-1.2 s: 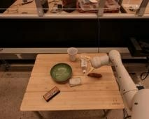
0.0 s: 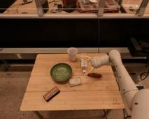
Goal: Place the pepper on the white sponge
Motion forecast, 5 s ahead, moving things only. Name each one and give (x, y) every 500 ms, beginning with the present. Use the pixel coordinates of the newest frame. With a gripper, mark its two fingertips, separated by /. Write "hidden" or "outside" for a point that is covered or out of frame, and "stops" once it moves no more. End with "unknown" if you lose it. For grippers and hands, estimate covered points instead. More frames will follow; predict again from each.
robot's right gripper: (83, 73)/(80, 59) (83, 73)/(80, 59) (83, 73)/(80, 59) (93, 70)/(92, 55) (101, 75)/(99, 61) (100, 79)/(98, 66) (100, 79)/(98, 66) (99, 80)/(97, 67) (98, 78)/(96, 70) (98, 79)/(96, 71) (97, 77)/(96, 72)

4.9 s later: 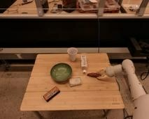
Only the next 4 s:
dark red pepper: (94, 75) (91, 75) (83, 78) (76, 78) (76, 79) stops
robot's right gripper: (97, 78)/(96, 72) (95, 74)/(95, 73) (87, 76)/(86, 75) (80, 76)/(79, 75) (79, 77)/(78, 76) (80, 79)/(77, 75) (82, 83)/(76, 72) (83, 83)/(76, 71) (85, 82)/(78, 70)

